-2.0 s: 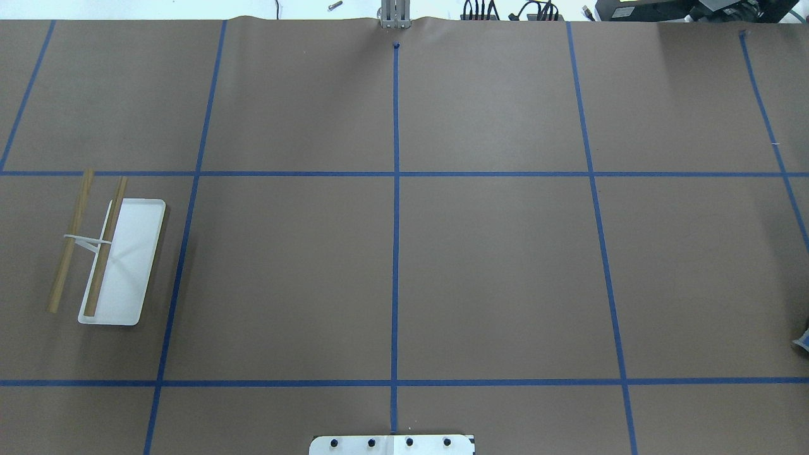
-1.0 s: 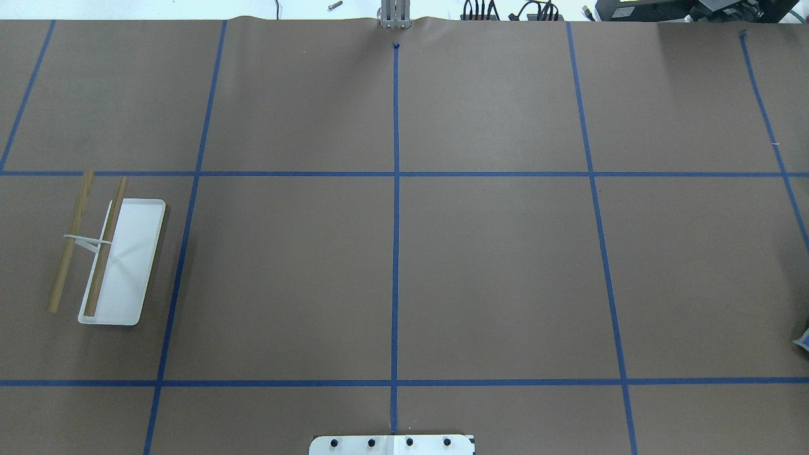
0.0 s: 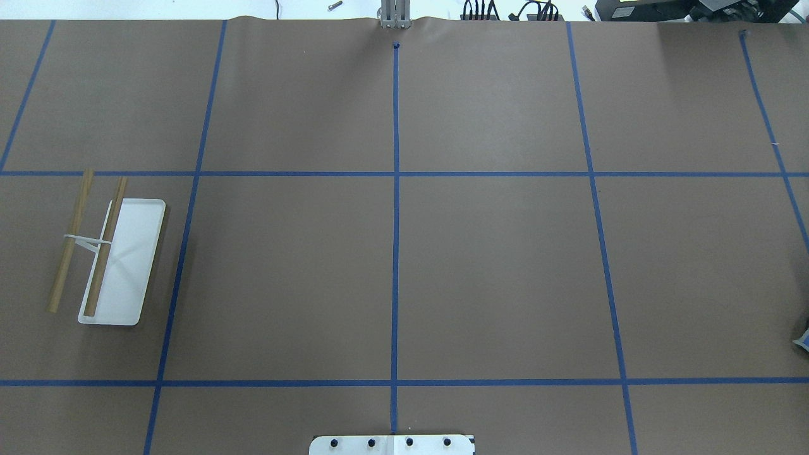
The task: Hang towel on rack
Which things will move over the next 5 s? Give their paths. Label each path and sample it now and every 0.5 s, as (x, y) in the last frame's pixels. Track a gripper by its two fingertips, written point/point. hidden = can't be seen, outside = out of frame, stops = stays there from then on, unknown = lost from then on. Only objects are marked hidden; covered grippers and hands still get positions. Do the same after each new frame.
grey and blue towel: (804, 340) (804, 341) (805, 335) (799, 263) (785, 193) (756, 107) (630, 131) (524, 178) (497, 189) (478, 197) (479, 196)
robot's left gripper: outside outside outside outside (2, 73)/(55, 59) (124, 74)/(174, 50) (227, 88)/(274, 54) (303, 116)/(352, 81) (359, 163)/(411, 131) (401, 164)/(452, 124) (442, 154)/(488, 113)
robot's right gripper: outside outside outside outside outside (798, 52)/(800, 51) (644, 81)/(646, 81) (524, 139)/(526, 138) (484, 154)/(486, 153) (475, 155)/(477, 155) (476, 154)/(477, 154)

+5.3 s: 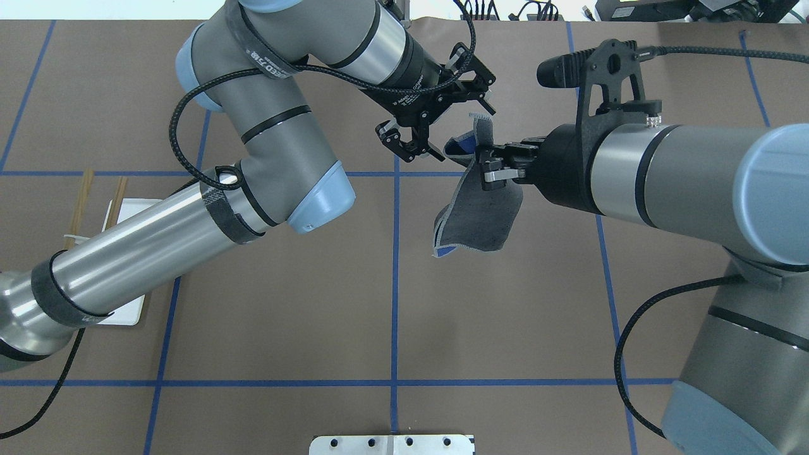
grey and blue towel: (479, 196) (481, 197) (481, 193) (482, 190) (485, 190) (485, 191) (458, 181) (406, 162) (339, 156) (263, 160) (177, 174)
robot's left gripper: (442, 154)/(488, 112) (444, 154)/(490, 113) (448, 158)/(491, 119) (457, 154)/(485, 129) (458, 159)/(477, 142) (467, 153)/(468, 152) (465, 142)/(466, 141) (417, 121)/(418, 120) (339, 111)/(340, 110) (256, 118)/(257, 117) (159, 128)/(160, 127)
robot's right gripper: (477, 154)/(479, 154) (480, 155)/(481, 154) (481, 149)/(483, 149) (481, 147)/(483, 147) (485, 147)/(487, 147) (487, 148)/(488, 148) (486, 153)/(501, 149) (534, 159)/(592, 147) (670, 111)/(737, 93) (757, 78)/outside outside

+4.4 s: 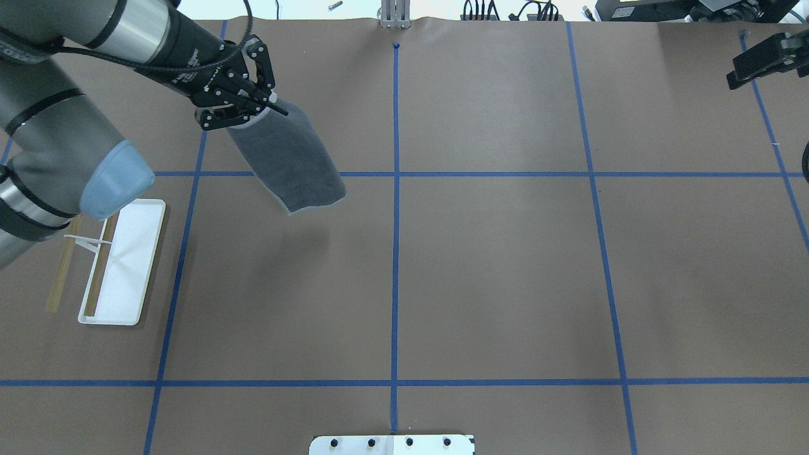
grey and blue towel: (287, 157) (195, 168) (135, 193) (99, 220) (87, 226) (77, 233) (91, 234) (102, 235) stops
robot's left gripper: (281, 114)/(282, 113) (183, 124)/(183, 124) (108, 145)/(109, 145) (46, 182)/(47, 182) (1, 210)/(2, 210) outside/(7, 209) outside/(42, 182) outside/(5, 161) outside outside outside
robot's right gripper: (736, 83)/(800, 71) (804, 76)/outside outside outside outside outside outside outside outside outside outside

